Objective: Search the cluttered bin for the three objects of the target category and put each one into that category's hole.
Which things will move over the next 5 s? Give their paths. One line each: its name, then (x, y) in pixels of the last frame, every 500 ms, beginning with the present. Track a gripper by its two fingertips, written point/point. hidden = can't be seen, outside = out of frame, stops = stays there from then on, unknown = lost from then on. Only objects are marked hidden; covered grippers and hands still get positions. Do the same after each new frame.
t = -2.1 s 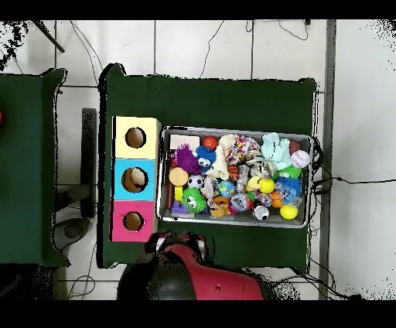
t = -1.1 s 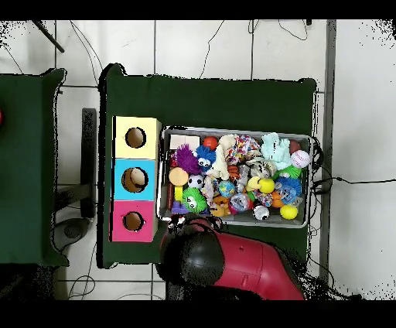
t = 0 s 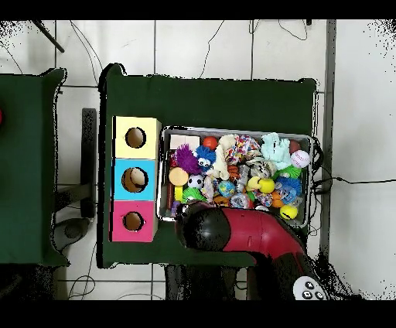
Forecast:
robot gripper: (185, 207)/(212, 208) (195, 198)/(221, 199) (211, 191)/(237, 191) (219, 184)/(245, 185) (218, 181)/(244, 181) (215, 180)/(241, 179) (214, 181)/(240, 177) (220, 185)/(242, 172) (254, 189)/(259, 166) (263, 186)/(262, 164) (267, 190)/(263, 168)

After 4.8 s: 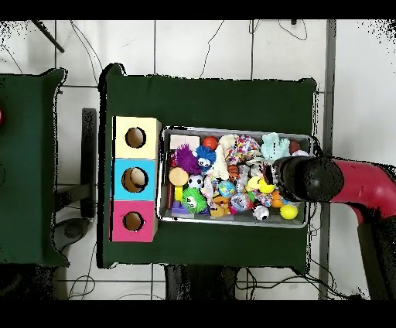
robot gripper: (267, 185)/(264, 163) (267, 194)/(262, 174) (280, 201)/(273, 181) (297, 204)/(291, 184) (295, 205)/(290, 186) (287, 208)/(281, 189) (283, 210)/(277, 192) (283, 210)/(278, 192) (283, 209)/(280, 192) (284, 207)/(282, 192) (285, 205)/(286, 194)

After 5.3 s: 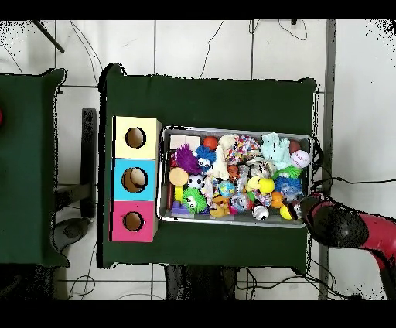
crumpled clear plastic wrapper: (291, 195) (293, 195) (296, 196) (297, 198) (296, 203) (285, 203) (246, 196) (193, 203) (184, 210) (173, 218) (159, 225)
robot gripper: (286, 204)/(289, 195) (289, 203)/(293, 197) (291, 204)/(296, 199) (292, 206)/(296, 200) (292, 211)/(297, 205) (281, 212)/(288, 207) (242, 206)/(251, 202) (189, 211)/(198, 211) (180, 218)/(188, 218) (168, 224)/(177, 225) (154, 231)/(162, 232)

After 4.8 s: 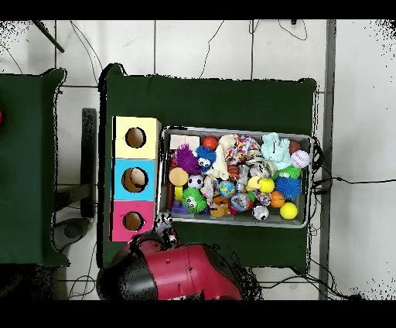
crumpled clear plastic wrapper: (163, 223) (153, 228) (151, 224) (147, 226) (132, 229) (122, 228) (119, 219) (119, 209) (125, 202) (129, 200) (130, 200)
robot gripper: (158, 229)/(166, 230) (147, 233)/(156, 235) (145, 229)/(154, 230) (141, 230)/(150, 232) (127, 233)/(136, 235) (117, 232)/(125, 234) (114, 223)/(123, 225) (114, 213)/(123, 215) (120, 206)/(129, 208) (124, 204)/(133, 206) (125, 204)/(134, 205)

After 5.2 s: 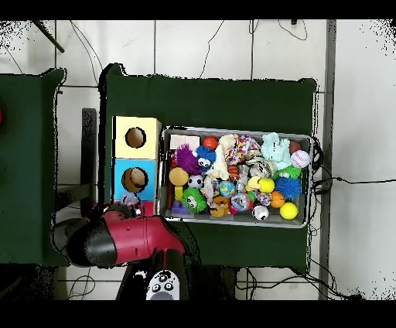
crumpled clear plastic wrapper: (130, 200) (131, 200) (131, 200) (133, 198) (134, 190) (134, 182) (134, 179) stops
robot gripper: (125, 204)/(134, 205) (126, 204)/(134, 205) (127, 203)/(135, 205) (128, 202)/(136, 204) (129, 194)/(137, 196) (129, 186)/(137, 188) (128, 184)/(138, 186) (123, 190)/(142, 192) (143, 196)/(167, 198) (174, 200)/(200, 202) (202, 203)/(227, 204)

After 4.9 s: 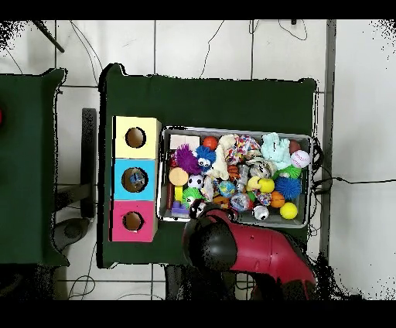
robot gripper: (200, 202)/(226, 204) (206, 205)/(230, 205) (226, 206)/(243, 195) (239, 214)/(242, 194) (235, 216)/(238, 196) (241, 220)/(243, 201) (245, 226)/(246, 208) (244, 228)/(243, 211) (242, 229)/(240, 212) stops

